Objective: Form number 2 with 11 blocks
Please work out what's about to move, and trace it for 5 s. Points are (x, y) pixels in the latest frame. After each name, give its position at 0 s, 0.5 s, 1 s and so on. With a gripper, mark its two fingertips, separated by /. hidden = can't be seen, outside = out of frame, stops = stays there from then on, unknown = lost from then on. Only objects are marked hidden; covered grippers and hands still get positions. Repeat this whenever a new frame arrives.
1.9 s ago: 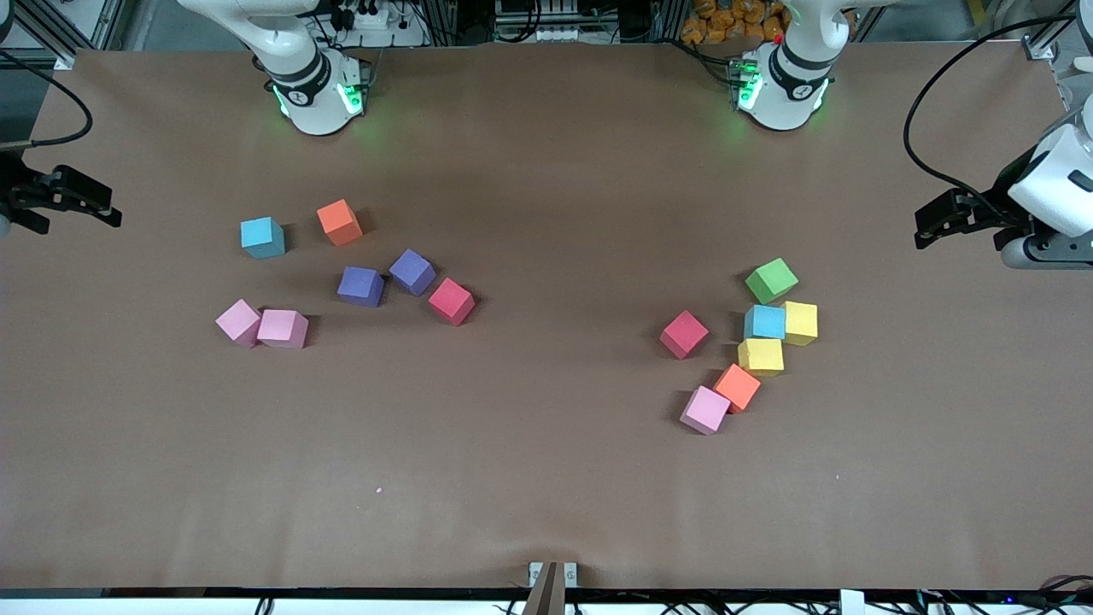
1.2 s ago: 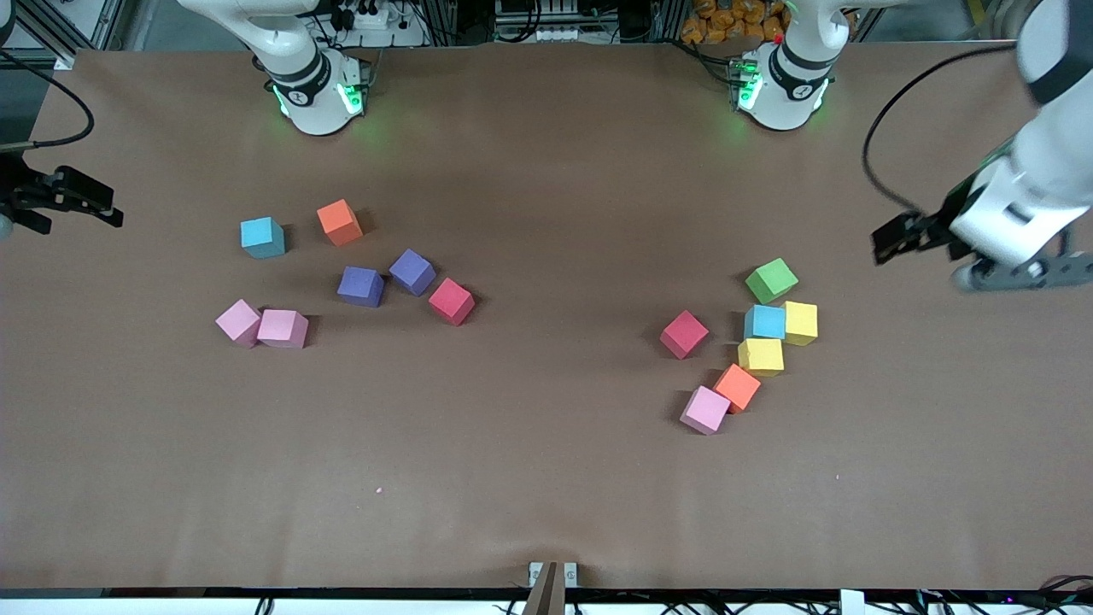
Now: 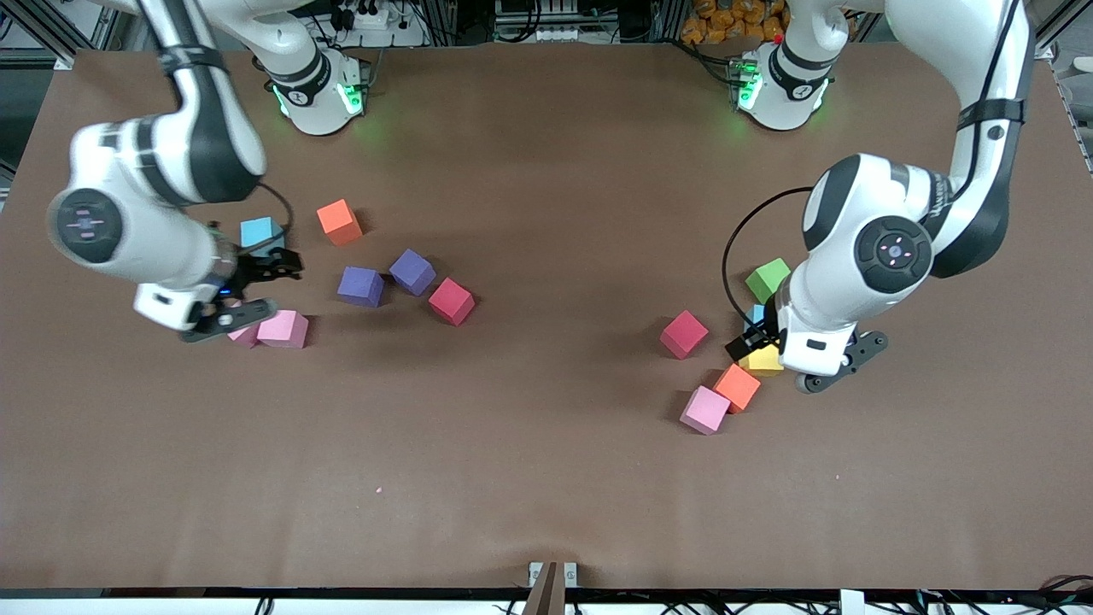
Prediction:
red block: (685, 335) (685, 335) (685, 335) (685, 335) (685, 335) (685, 335) (683, 333) (668, 320) (653, 308) (622, 281) (588, 251)
robot's left gripper: (739, 350)/(784, 321) (732, 361)/(772, 328) (730, 365)/(766, 330) (718, 369)/(753, 333) (697, 360)/(731, 328) (685, 359)/(718, 329) (672, 355)/(706, 326) (671, 349)/(697, 328) (650, 328)/(675, 317) (593, 275)/(621, 270) (566, 244)/(593, 241)
robot's right gripper: (242, 292)/(293, 274) (313, 287)/(359, 263) (342, 284)/(381, 255) (365, 284)/(399, 252) (370, 285)/(402, 253) (384, 287)/(416, 256) (391, 293)/(421, 262) (392, 294)/(422, 264) (387, 286)/(418, 255) (391, 292)/(421, 261) (393, 296)/(423, 266)

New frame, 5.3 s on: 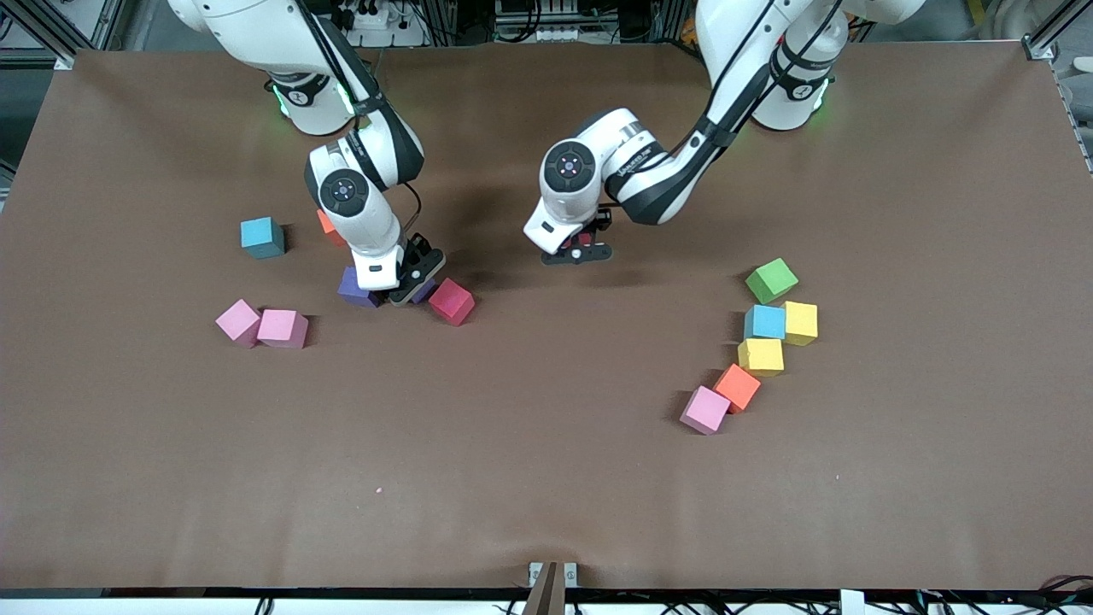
red block: (577, 239) (564, 227) (558, 217) (555, 210) hidden (548, 196) stops
purple block: (412, 282) (404, 286) (389, 289) (380, 289) (376, 289) (386, 286) (414, 276) (438, 264) (460, 247) (484, 227) (503, 210)
robot's left gripper: (558, 235)/(586, 232) (545, 223)/(572, 220) (545, 220)/(571, 216) (537, 208)/(562, 204) (535, 203)/(560, 201) (533, 201)/(560, 200) (522, 198)/(564, 195) (538, 210)/(582, 202) (620, 278)/(669, 267) (706, 333)/(761, 335) (715, 379)/(767, 397)
robot's right gripper: (395, 296)/(422, 269) (398, 296)/(417, 276) (372, 298)/(388, 276) (369, 297)/(382, 274) (364, 299)/(377, 274) (374, 299)/(383, 273) (407, 289)/(411, 263) (429, 280)/(431, 254) (458, 261)/(458, 236) (485, 237)/(486, 212) (500, 226)/(500, 203)

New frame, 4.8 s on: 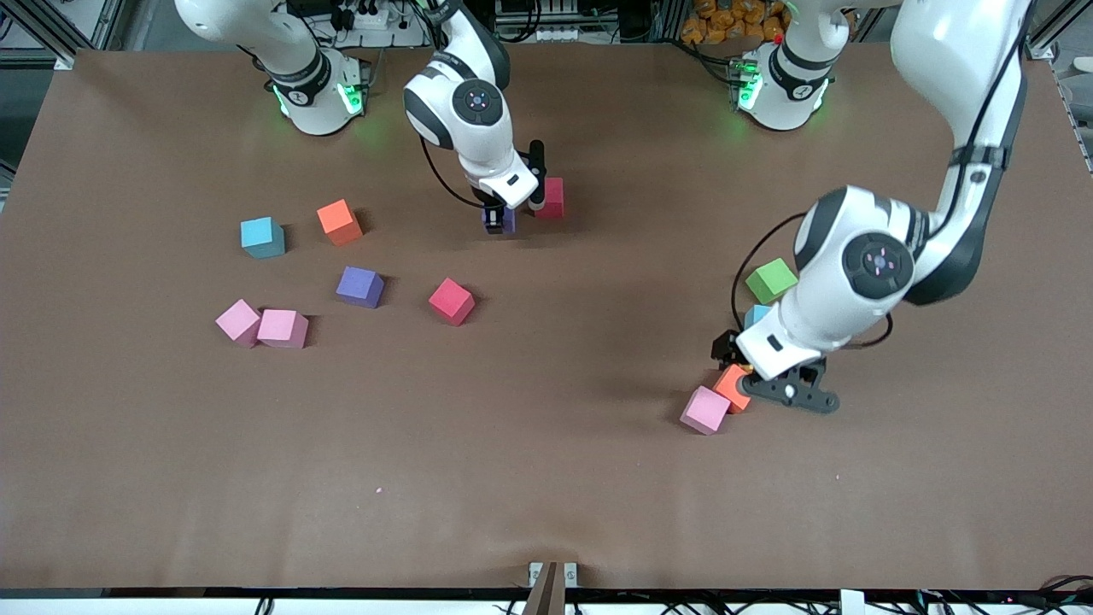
purple block: (499, 215) (509, 203) (516, 198) stops
pink block: (704, 410) (704, 410) (704, 410) (704, 410) (704, 410) (704, 410) hidden hidden hidden hidden (625, 214)
robot's left gripper: (722, 367)/(777, 379) (701, 395)/(750, 415) (688, 398)/(735, 420) (686, 401)/(732, 422) (689, 402)/(734, 422) (688, 402)/(722, 418) (675, 400)/(703, 412) (696, 343)/(726, 355) (701, 267)/(728, 281) (659, 227)/(680, 244) (617, 199)/(632, 219)
robot's right gripper: (497, 228)/(497, 204) (505, 216)/(506, 193) (512, 207)/(513, 185) (514, 210)/(515, 188) (514, 211)/(516, 190) (517, 212)/(519, 191) (518, 216)/(520, 185) (520, 214)/(522, 178) (501, 222)/(508, 183) (442, 274)/(462, 234) (415, 322)/(442, 283)

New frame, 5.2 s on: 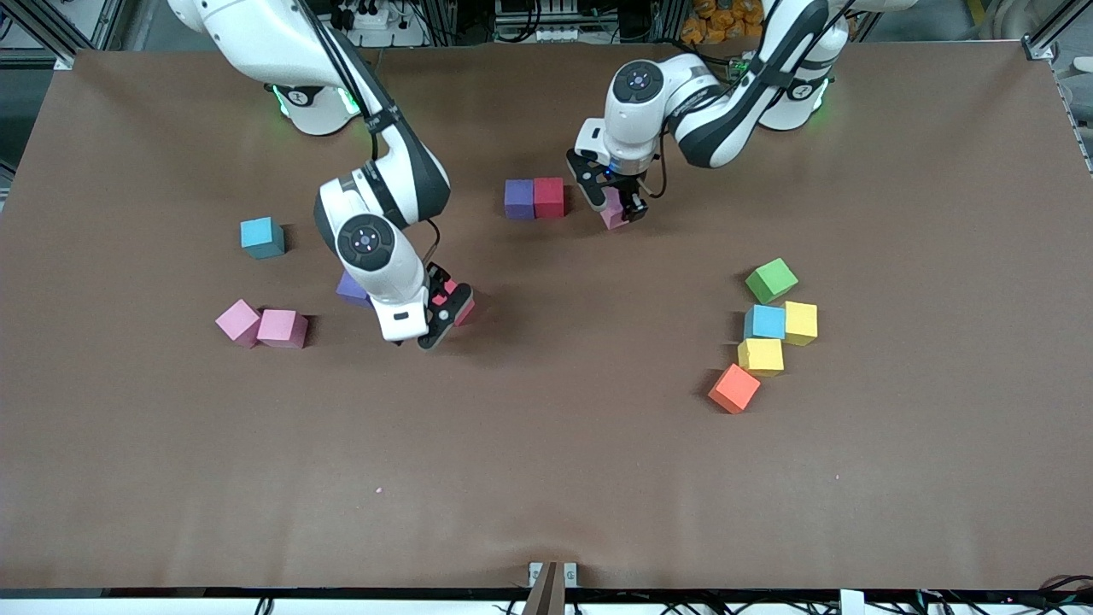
pink block: (613, 208) (601, 203) (592, 201) (584, 198) stops
robot's left gripper: (613, 197)/(626, 219) (602, 192)/(609, 213) (595, 192)/(600, 213) (586, 188)/(590, 209) (584, 191)/(587, 212) (581, 192)/(584, 213) (581, 192)/(583, 213) (578, 188)/(581, 216) (575, 184)/(580, 219) (575, 178)/(580, 214) (604, 185)/(619, 224)
robot's right gripper: (410, 333)/(439, 296) (415, 350)/(447, 315) (403, 378)/(440, 345) (377, 386)/(415, 353) (357, 366)/(394, 334) (362, 357)/(399, 324) (371, 355)/(407, 322) (374, 354)/(410, 321) (379, 353)/(414, 319) (391, 349)/(424, 314) (400, 345)/(433, 310)

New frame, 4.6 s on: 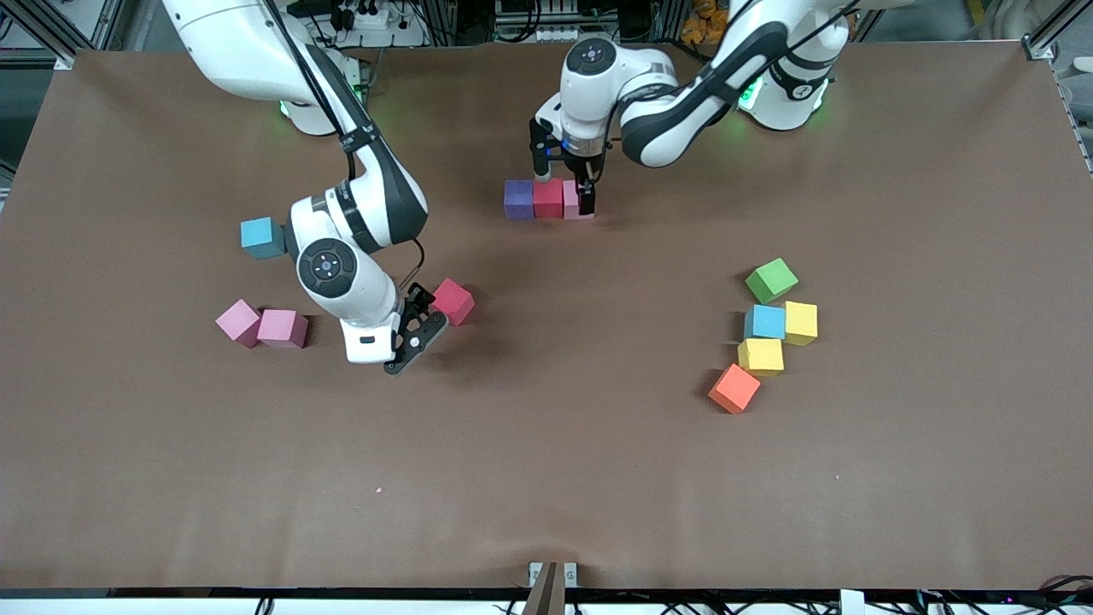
red block: (451, 302) (451, 302) (451, 302) hidden hidden hidden hidden hidden hidden (565, 230) (577, 226)
robot's left gripper: (577, 177)/(583, 213) (615, 193)/(634, 231) (691, 264)/(736, 292) (775, 334)/(829, 351) (741, 362)/(793, 380) (724, 382)/(773, 402) (721, 388)/(767, 412) (720, 385)/(764, 409) (716, 380)/(760, 402) (722, 378)/(764, 398) (721, 378)/(753, 393)
robot's right gripper: (390, 349)/(424, 314) (409, 341)/(441, 305) (432, 324)/(460, 288) (439, 317)/(465, 282) (439, 318)/(464, 283) (439, 316)/(463, 283) (452, 311)/(469, 289) (484, 291)/(505, 272) (517, 261)/(541, 248) (548, 240)/(574, 232) (566, 231)/(592, 226)

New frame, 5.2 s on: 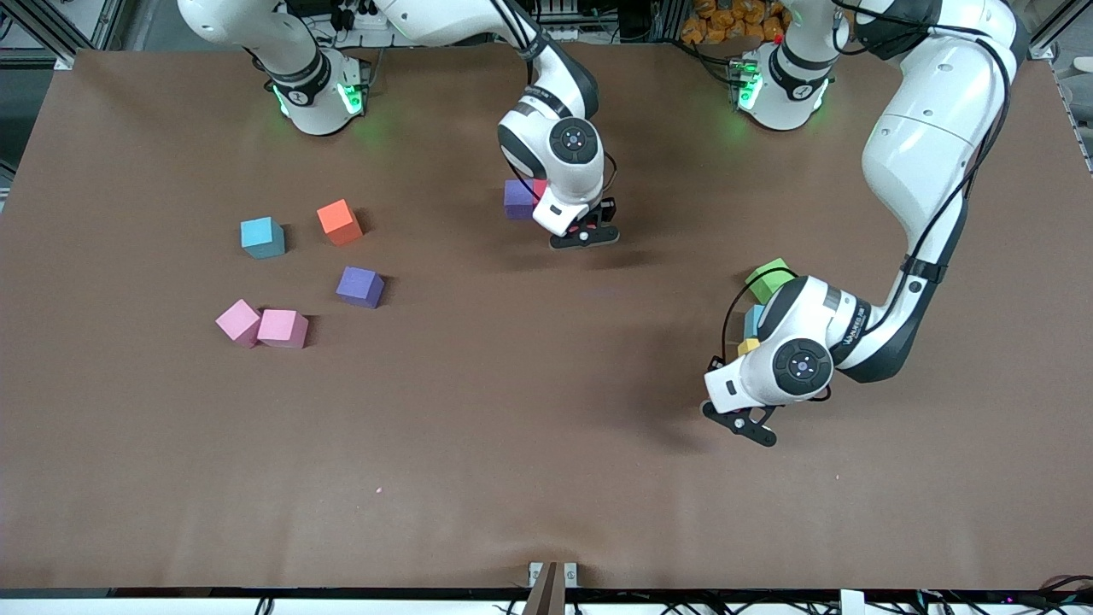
orange block: hidden hidden hidden hidden hidden hidden (675, 347) hidden hidden hidden (596, 266)
robot's left gripper: (722, 379)/(749, 392) (712, 380)/(739, 388) (694, 360)/(723, 362) (679, 353)/(707, 350) (674, 350)/(702, 346) (671, 350)/(698, 343) (661, 345)/(687, 336) (643, 338)/(669, 327) (619, 325)/(642, 313) (592, 292)/(617, 284) (581, 271)/(606, 268)
robot's right gripper: (566, 230)/(592, 225) (566, 227)/(593, 224) (567, 225)/(593, 223) (559, 224)/(600, 221) (568, 221)/(611, 217) (520, 248)/(566, 237) (428, 289)/(471, 268) (354, 322)/(390, 290) (346, 323)/(372, 285) (327, 327)/(347, 287) (341, 318)/(358, 278)

